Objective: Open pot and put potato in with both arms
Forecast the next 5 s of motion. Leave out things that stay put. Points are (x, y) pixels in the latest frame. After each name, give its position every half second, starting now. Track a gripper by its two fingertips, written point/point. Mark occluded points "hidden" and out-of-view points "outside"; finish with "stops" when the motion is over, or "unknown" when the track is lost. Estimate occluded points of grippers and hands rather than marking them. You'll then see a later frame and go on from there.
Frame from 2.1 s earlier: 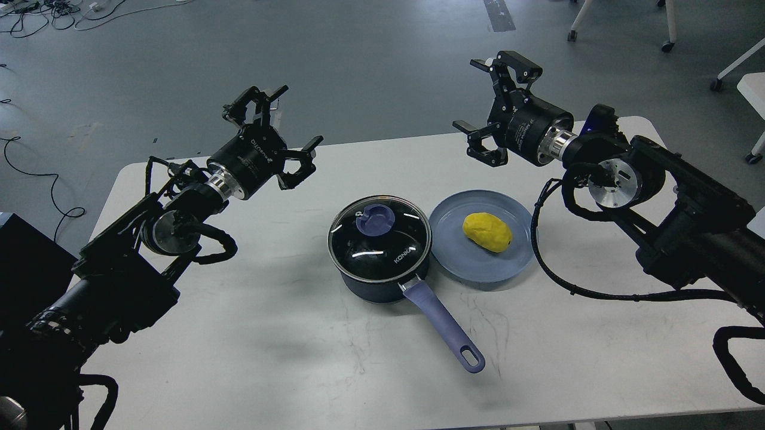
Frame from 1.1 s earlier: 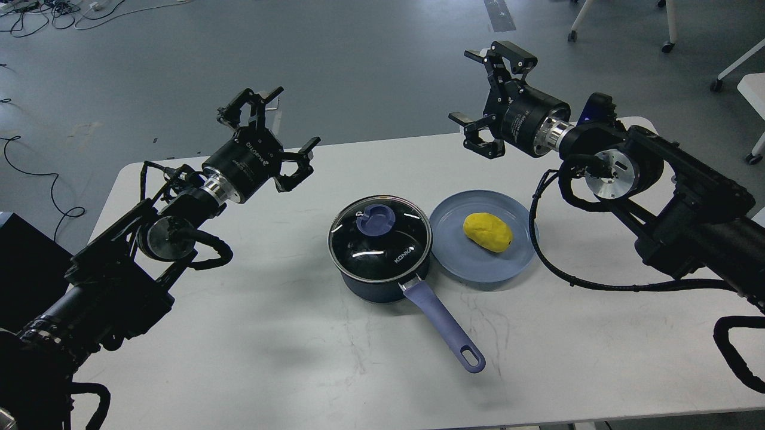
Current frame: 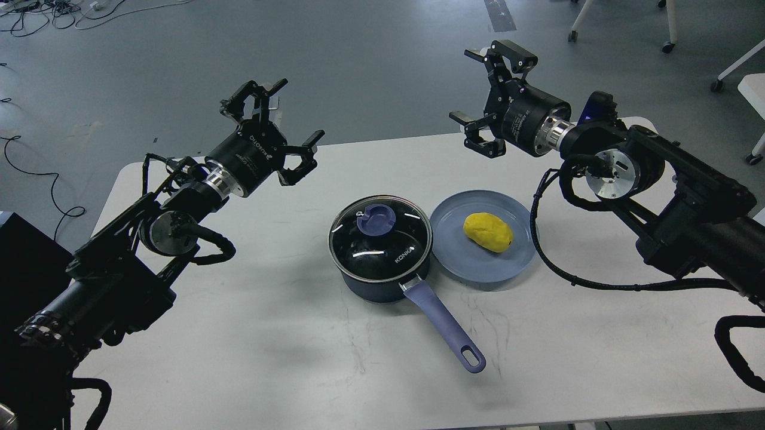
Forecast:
robot's left gripper: (283, 86)/(319, 131) (328, 31)/(341, 77) (389, 132)/(365, 135) (414, 180)/(381, 142) (391, 208)/(360, 172) (400, 203)/(368, 167) (394, 221)/(365, 182) (402, 233)/(374, 194) (399, 240)/(372, 202) (394, 235)/(369, 202) (386, 226)/(368, 203)
robot's right gripper: (469, 54)/(453, 111) (484, 56)/(466, 113) (527, 53)/(503, 108) (544, 47)/(518, 102) (550, 45)/(523, 100) (552, 45)/(526, 100) (556, 44)/(529, 99) stops

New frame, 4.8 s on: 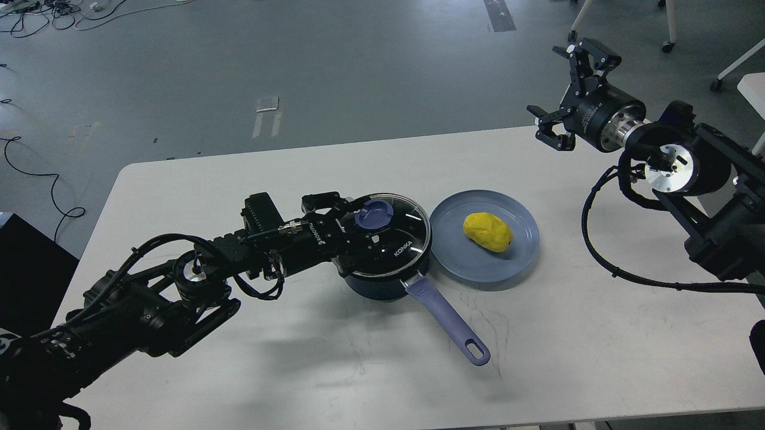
glass lid with blue knob: (380, 234) (382, 229) (385, 217) (298, 182) (240, 221) (240, 246) (241, 262) stops
robot's left gripper: (386, 226)/(367, 203) (390, 226)/(372, 203) (400, 213)/(383, 187) (311, 174)/(290, 149) (249, 208)/(225, 189) (253, 238)/(230, 223) (248, 261)/(225, 248) (249, 253)/(221, 240) (243, 155)/(206, 150) outside/(161, 32) (218, 15)/(247, 73)
robot's right gripper: (557, 50)/(532, 104) (557, 50)/(531, 105) (555, 53)/(530, 107) (557, 48)/(533, 103) (549, 51)/(526, 106) (554, 46)/(530, 102) (557, 46)/(534, 101) (559, 45)/(535, 100) (555, 46)/(531, 101) (548, 29)/(525, 87) (512, 29)/(514, 78)

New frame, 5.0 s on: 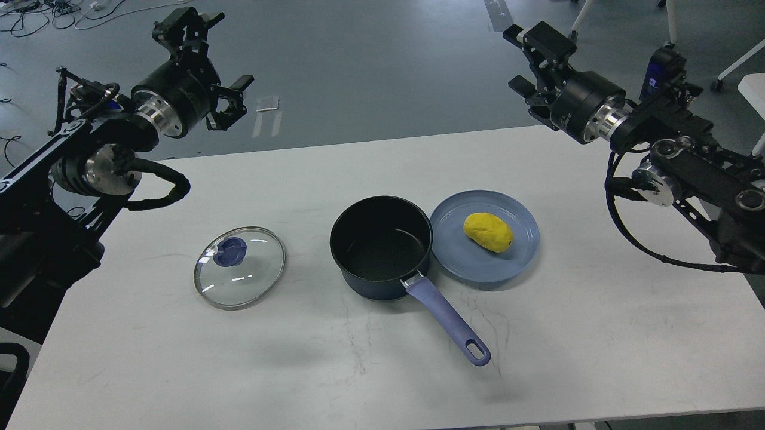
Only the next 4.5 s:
yellow potato: (488, 232) (488, 232) (488, 232) (488, 232) (489, 222) (414, 173) (377, 187) (378, 234) (371, 236) (394, 253)
robot's left gripper: (218, 16)/(247, 74) (229, 59)/(256, 112) (252, 70)/(278, 121) (248, 83)/(275, 133) (251, 85)/(279, 135) (251, 86)/(278, 136) (254, 86)/(280, 136) (253, 87)/(278, 137) (249, 83)/(276, 133) (238, 71)/(269, 121)
robot's right gripper: (511, 30)/(513, 79) (480, 147)/(515, 137) (491, 197)/(523, 174) (480, 231)/(505, 208) (484, 235)/(501, 220) (407, 188)/(423, 170) (365, 206)/(379, 184) (379, 228)/(392, 206) (359, 178)/(388, 161) (434, 27)/(428, 86)

